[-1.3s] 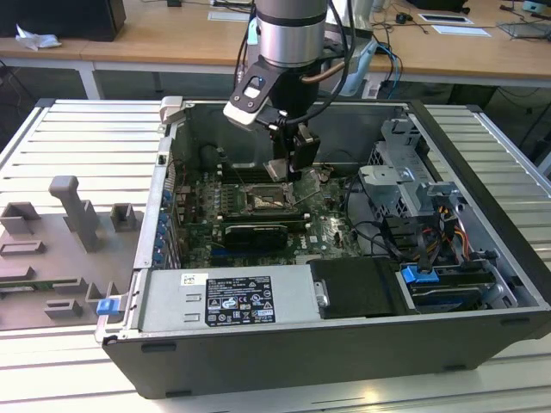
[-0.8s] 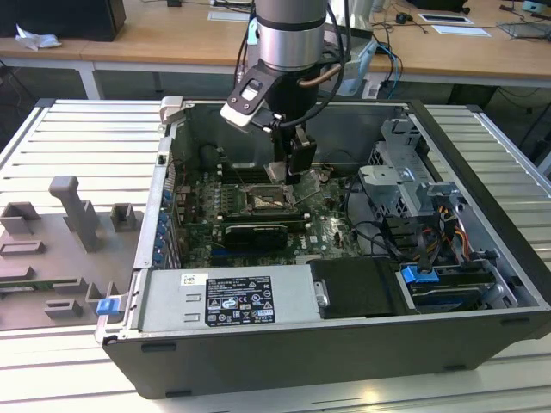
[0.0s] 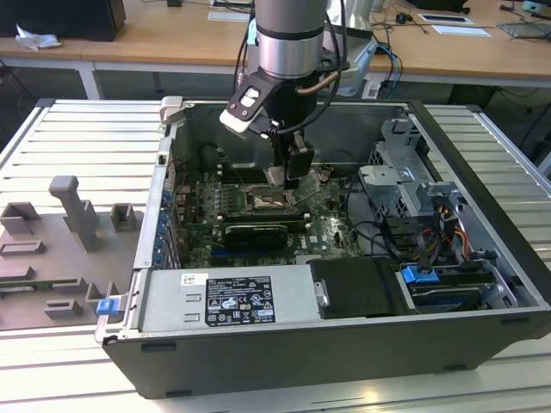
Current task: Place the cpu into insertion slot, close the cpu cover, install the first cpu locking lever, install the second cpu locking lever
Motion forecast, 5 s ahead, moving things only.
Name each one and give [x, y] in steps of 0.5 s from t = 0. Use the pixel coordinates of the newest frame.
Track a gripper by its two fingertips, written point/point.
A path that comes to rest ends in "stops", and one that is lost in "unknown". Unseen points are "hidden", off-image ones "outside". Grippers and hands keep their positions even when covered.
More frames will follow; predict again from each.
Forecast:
square silver CPU: [278, 176] [278, 177] [277, 178] [277, 179] [277, 180] [277, 181] [277, 182] [276, 184] stops
gripper: [290, 189]/[281, 170] [289, 191]/[280, 172] [289, 192]/[280, 173] [289, 192]/[280, 173] [288, 193]/[280, 175] [288, 194]/[279, 176] [288, 196]/[279, 177] [287, 198]/[278, 179] stops

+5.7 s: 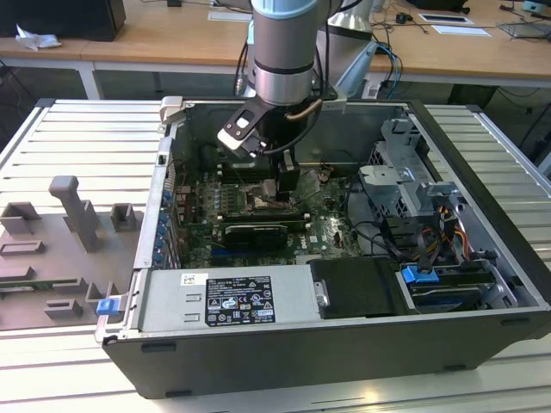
gripper: [282, 200]/[277, 182] [281, 199]/[276, 181] [279, 198]/[274, 181] [273, 200]/[269, 182] [272, 201]/[269, 184] [271, 203]/[269, 186] [270, 205]/[268, 188] stops

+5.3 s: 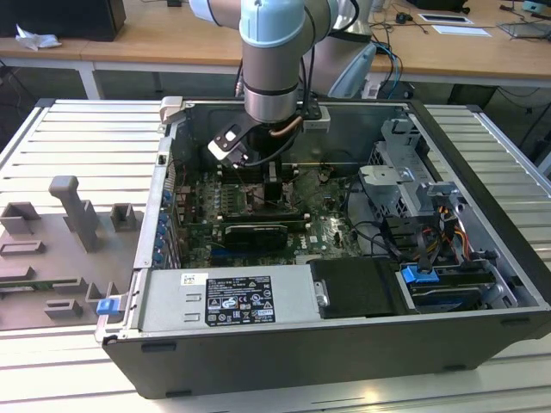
gripper: [271, 208]/[269, 191] [271, 209]/[269, 191] [271, 209]/[269, 192] [271, 209]/[269, 192] [271, 210]/[269, 190] [271, 208]/[269, 187] [271, 206]/[269, 185] [271, 200]/[269, 188] [270, 193]/[270, 193] stops

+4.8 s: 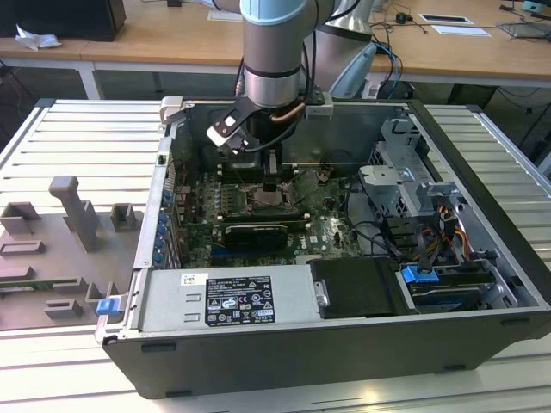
gripper: [270, 192]/[270, 192] [270, 190]/[270, 190] [275, 190]/[275, 189] [277, 190]/[277, 189] [278, 186]/[278, 186] [279, 177]/[279, 177] [281, 177]/[281, 177] [288, 177]/[288, 177] [299, 177]/[299, 177] [302, 176]/[302, 176] [310, 176]/[310, 175]

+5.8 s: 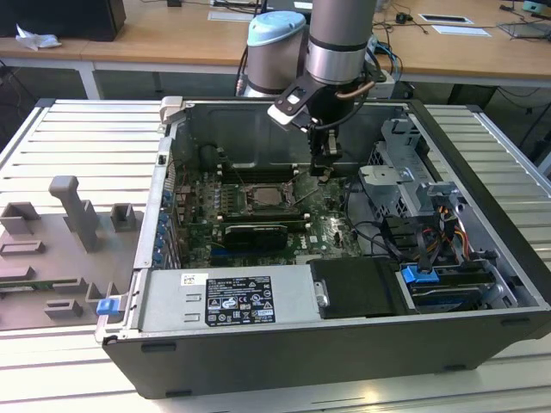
metal CPU socket cover: [304, 186] [304, 186] [304, 186] [303, 186] [302, 185] [298, 184] [293, 183] [289, 182] [275, 184] [269, 194] [268, 196]
gripper: [317, 176]/[317, 176] [322, 176]/[322, 176] [327, 177]/[327, 177] [327, 180]/[327, 179] [324, 180]/[324, 179] [318, 180]/[318, 180] [312, 180]/[312, 180] [301, 180]/[301, 180] [293, 181]/[293, 181] [287, 185]/[287, 185] [281, 190]/[281, 190]

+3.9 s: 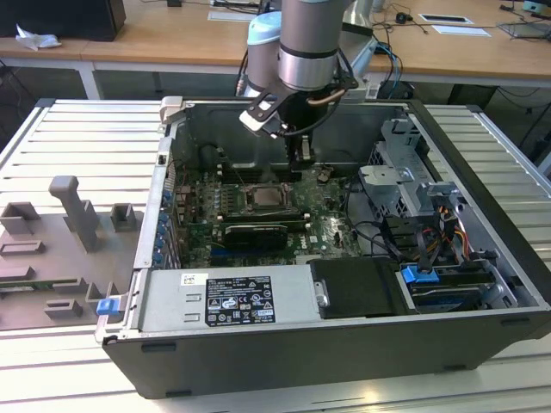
metal CPU socket cover: [276, 182] [270, 192] [268, 196] stops
gripper: [294, 181]/[294, 181] [289, 183]/[289, 183] [282, 189]/[282, 189] [275, 191]/[275, 191] [268, 194]/[268, 194] [261, 196]/[261, 196] [260, 197]/[260, 197] [259, 199]/[259, 199] [260, 197]/[260, 197] [261, 194]/[261, 194] [266, 194]/[266, 194]

